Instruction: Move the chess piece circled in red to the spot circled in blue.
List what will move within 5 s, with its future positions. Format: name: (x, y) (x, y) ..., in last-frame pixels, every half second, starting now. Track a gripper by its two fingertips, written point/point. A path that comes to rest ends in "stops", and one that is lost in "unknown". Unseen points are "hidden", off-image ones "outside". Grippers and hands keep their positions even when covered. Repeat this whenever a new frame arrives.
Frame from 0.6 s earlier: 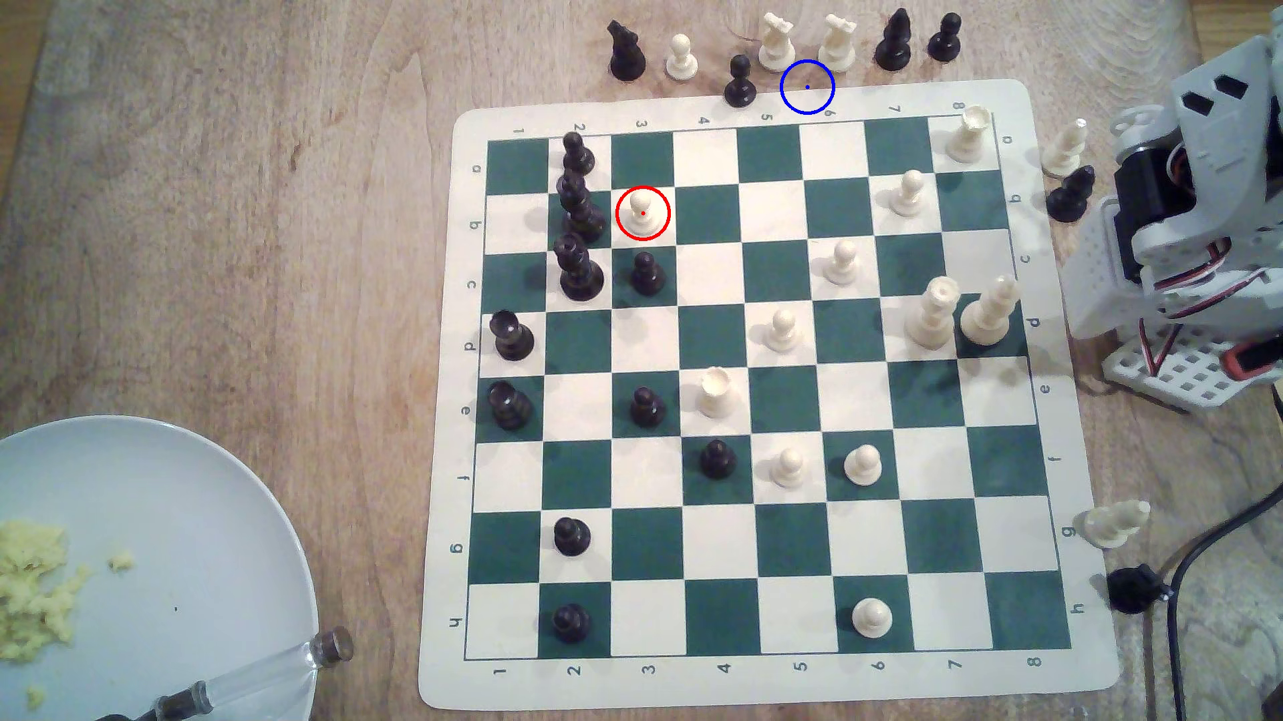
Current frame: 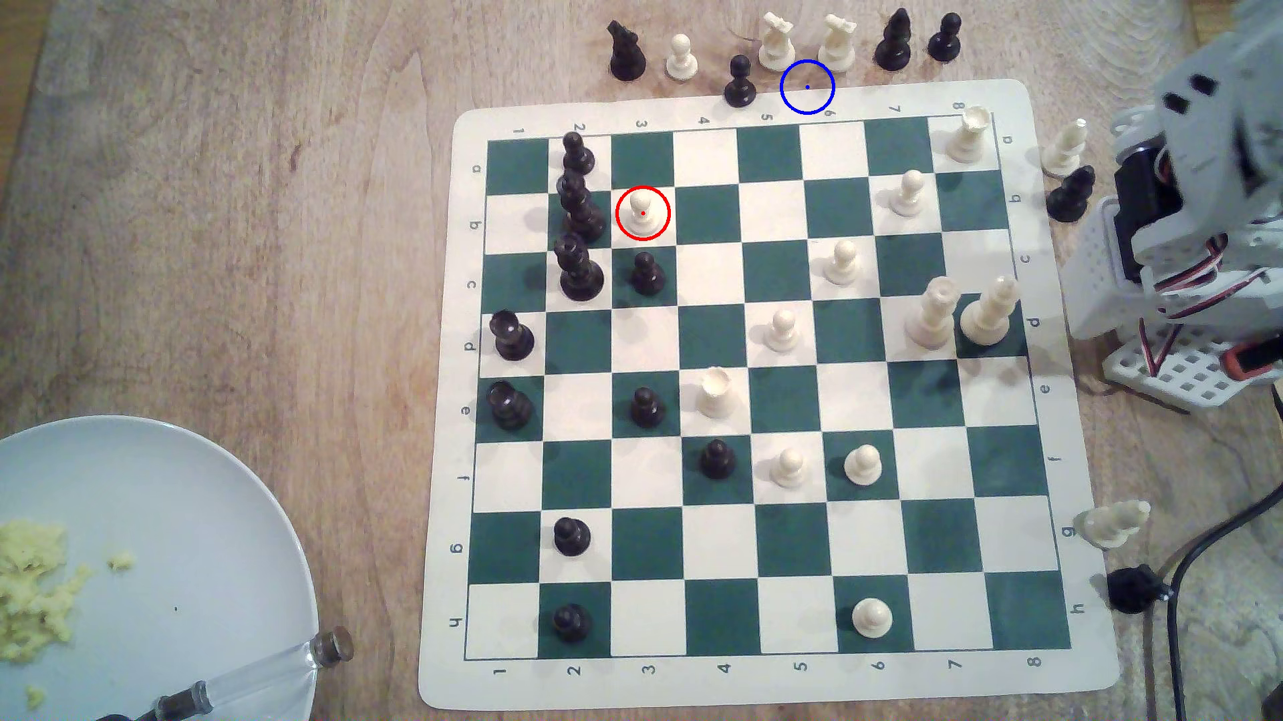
gripper: outside outside (756, 29)/(756, 30) (708, 115)/(708, 116) (700, 184)/(693, 209) (662, 185)/(653, 210) (653, 192)/(645, 216) (646, 199)/(637, 223) (643, 210)/(634, 233) (629, 211)/(619, 235) (632, 215)/(625, 234)

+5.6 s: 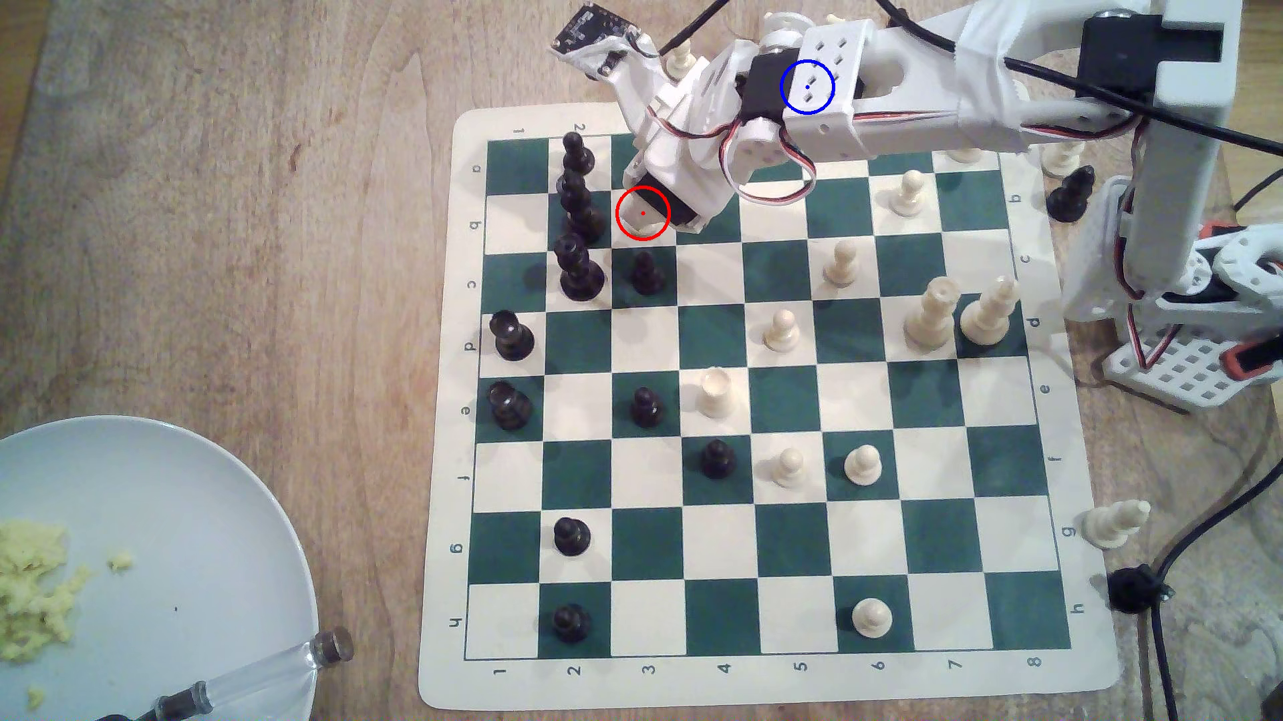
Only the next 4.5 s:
white pawn: (641, 212) (635, 188) (692, 130) (774, 84) (808, 80) stops
gripper: (630, 213)/(626, 223) (625, 211)/(621, 221) (670, 107)/(665, 117) (771, 67)/(765, 77) (812, 57)/(806, 66) (801, 62)/(795, 70) (799, 66)/(793, 75) (797, 66)/(785, 84) (799, 64)/(784, 87) (821, 68)/(804, 93)

